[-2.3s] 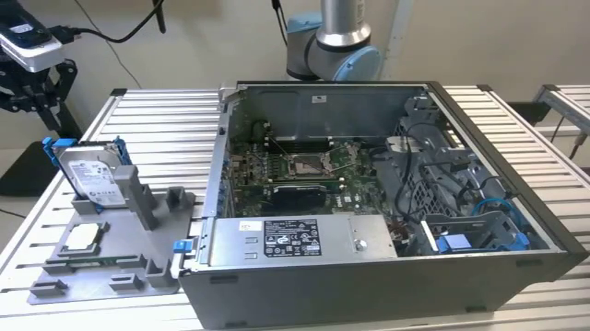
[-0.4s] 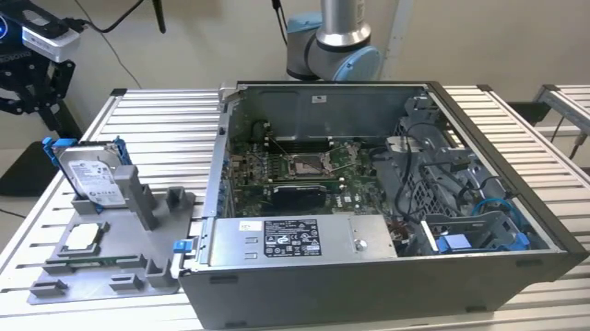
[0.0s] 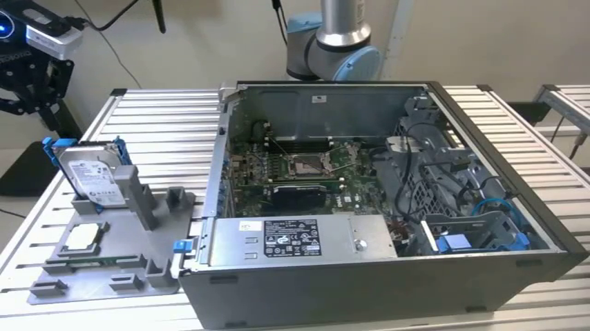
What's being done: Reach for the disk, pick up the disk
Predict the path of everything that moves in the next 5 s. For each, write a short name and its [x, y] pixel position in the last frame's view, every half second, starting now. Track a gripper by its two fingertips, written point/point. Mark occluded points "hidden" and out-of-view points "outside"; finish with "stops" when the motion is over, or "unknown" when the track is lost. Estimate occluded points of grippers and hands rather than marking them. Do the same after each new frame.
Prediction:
gripper: [60, 139]/[60, 139] [60, 139]/[60, 139] [60, 140]/[60, 140] [60, 140]/[60, 140] [60, 141]/[60, 141] [61, 142]/[61, 142] [61, 142]/[61, 142] [70, 118]/[44, 157] [72, 121]/[46, 160] [72, 124]/[49, 163] [76, 132]/[57, 171]

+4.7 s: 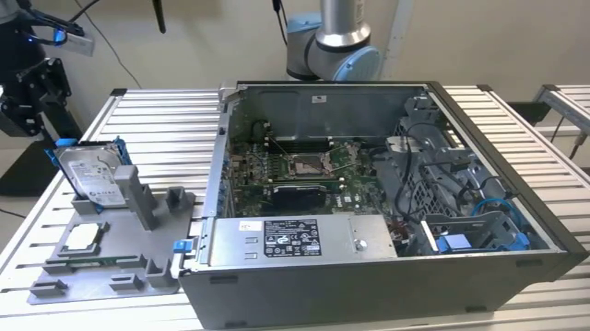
gripper: [73, 127]/[52, 165] [77, 134]/[58, 173] [80, 140]/[62, 178] [83, 145]/[65, 184] [85, 149]/[69, 187] [88, 152]/[72, 191] [90, 157]/[74, 195] stops

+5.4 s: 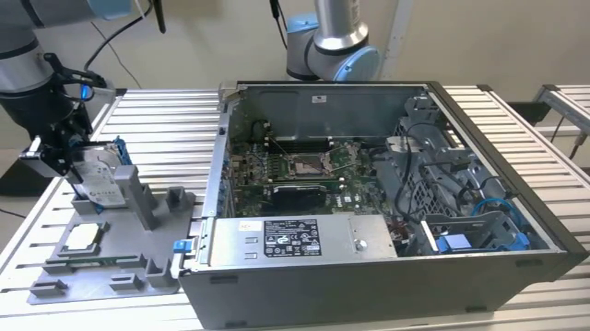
hard disk in blue caddy: [98, 175] [98, 174] [99, 174] [99, 173] [100, 173] [99, 172] [98, 169] [96, 166] [94, 163] [92, 159] [90, 155]
gripper: [92, 159]/[77, 197] [88, 182]/[88, 182] [88, 182]/[88, 182] [88, 182]/[88, 182] [88, 182]/[88, 182] [88, 182]/[88, 182] [87, 180]/[87, 180] [84, 176]/[84, 176] [82, 172]/[82, 172] [80, 168]/[80, 168] [77, 164]/[77, 164]

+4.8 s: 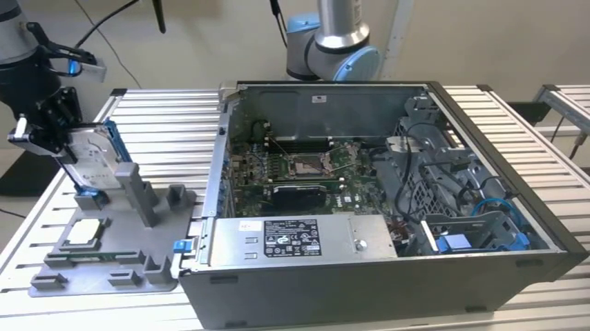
hard disk in blue caddy: [91, 157] [89, 153] [86, 147] [84, 143] [81, 136] [77, 129] [73, 121] [68, 111] [63, 100] [57, 89] [51, 78]
gripper: [79, 166]/[79, 166] [76, 162]/[76, 162] [73, 157]/[73, 157] [70, 152]/[70, 152] [67, 146]/[67, 146] [62, 139]/[62, 139] [58, 131]/[58, 131] [52, 122]/[52, 122] [46, 111]/[46, 111] [40, 100]/[40, 100] [33, 89]/[33, 89]

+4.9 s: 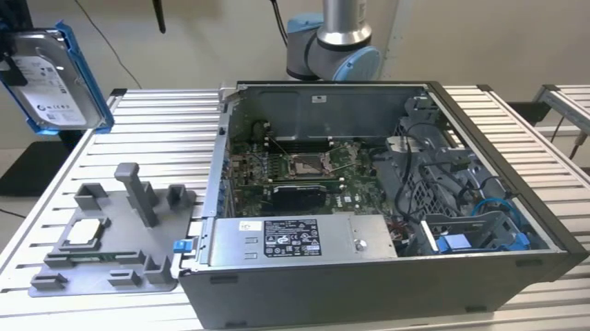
hard disk in blue caddy: [53, 81] [46, 68] [43, 62] [41, 59] [49, 59] [64, 59] [89, 58] [110, 58] [128, 58] [146, 57] [164, 57]
gripper: [34, 91]/[34, 91] [28, 80]/[28, 80] [23, 72]/[23, 72] [23, 72]/[23, 72] [31, 72]/[31, 72] [44, 71]/[44, 71] [82, 70]/[82, 70] [100, 69]/[100, 69] [118, 69]/[118, 69] [140, 68]/[140, 68] [161, 68]/[161, 68]

